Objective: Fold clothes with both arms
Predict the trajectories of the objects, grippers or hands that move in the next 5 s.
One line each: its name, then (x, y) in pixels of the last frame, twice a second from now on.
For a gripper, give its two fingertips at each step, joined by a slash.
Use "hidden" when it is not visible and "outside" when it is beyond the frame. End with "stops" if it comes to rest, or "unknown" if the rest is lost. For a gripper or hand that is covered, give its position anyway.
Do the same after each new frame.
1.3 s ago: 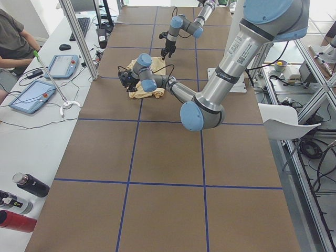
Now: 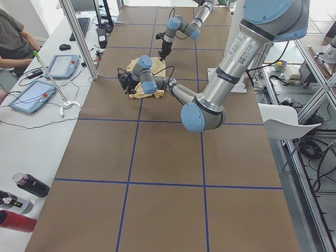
pale yellow shirt: (149, 78) (156, 74) (163, 70) (170, 66) (173, 66) (174, 67) (174, 67) (174, 67) (174, 67) (173, 68) (171, 70)
robot's left gripper: (126, 94)/(124, 90) (126, 95)/(125, 91) (129, 87)/(127, 83) (138, 77)/(136, 72) (154, 77)/(152, 71) (169, 83)/(166, 77) (173, 87)/(170, 81) (174, 86)/(171, 80) (173, 87)/(170, 82) (169, 86)/(169, 86) (158, 87)/(157, 86)
robot's right gripper: (161, 61)/(164, 60) (161, 59)/(161, 59) (172, 52)/(172, 52) (197, 54)/(197, 54) (206, 56)/(210, 54) (183, 48)/(191, 46) (167, 47)/(176, 46) (165, 48)/(173, 47) stops

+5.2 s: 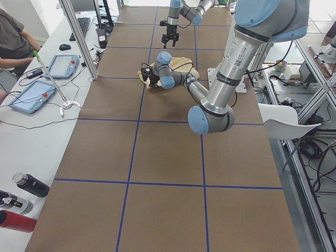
pale yellow shirt: (170, 71) (165, 74) (160, 77) (156, 79) (156, 79) (156, 79) (156, 79) (156, 79) (156, 78) (157, 77) (159, 76)
robot's left gripper: (149, 86)/(149, 86) (128, 85)/(128, 84) (123, 86)/(123, 81) (126, 85)/(126, 78) (127, 85)/(127, 78) (128, 85)/(127, 78) (128, 85)/(127, 78) (128, 85)/(127, 78) (128, 84)/(127, 76) (142, 82)/(140, 74) (169, 80)/(165, 70)
robot's right gripper: (165, 49)/(173, 47) (164, 49)/(172, 47) (162, 54)/(170, 52) (170, 64)/(178, 62) (174, 69)/(182, 67) (175, 71)/(181, 68) (176, 70)/(180, 69) (177, 69)/(178, 69) (177, 67)/(177, 67) (180, 62)/(180, 62) (185, 60)/(186, 60)

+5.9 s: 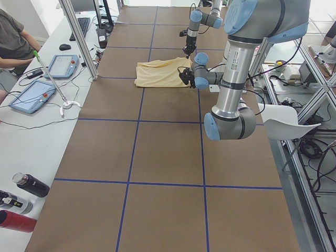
pale yellow shirt: (163, 74) (163, 74) (163, 74) (163, 73) (163, 71) (160, 71) (157, 73) (155, 73) stops
robot's left gripper: (190, 87)/(184, 79) (191, 86)/(186, 81) (189, 85)/(188, 83) (189, 80)/(189, 79) (188, 66)/(187, 66) (168, 66)/(168, 66) (151, 72)/(151, 72) (144, 76)/(143, 76) (132, 82)/(129, 77) (128, 84)/(124, 75) (126, 89)/(127, 79)
robot's right gripper: (187, 58)/(188, 58) (187, 58)/(188, 58) (187, 58)/(188, 58) (187, 58)/(188, 58) (188, 49)/(188, 49) (173, 48)/(173, 48) (159, 49)/(159, 49) (152, 55)/(152, 55) (139, 58)/(143, 57) (131, 51)/(140, 48) (133, 38)/(140, 35)

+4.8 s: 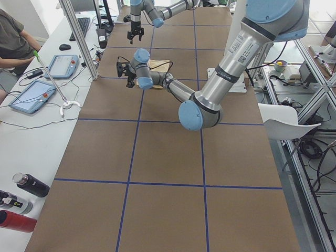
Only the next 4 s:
robot's left gripper: (127, 86)/(126, 76) (125, 97)/(127, 87) (120, 129)/(128, 119) (119, 155)/(131, 142) (122, 164)/(133, 149) (125, 167)/(135, 152) (123, 163)/(134, 148) (123, 163)/(134, 148) (128, 169)/(139, 153)
robot's right gripper: (132, 44)/(140, 41) (136, 30)/(142, 27) (147, 16)/(150, 12) (154, 9)/(155, 5) (155, 8)/(155, 4) stops

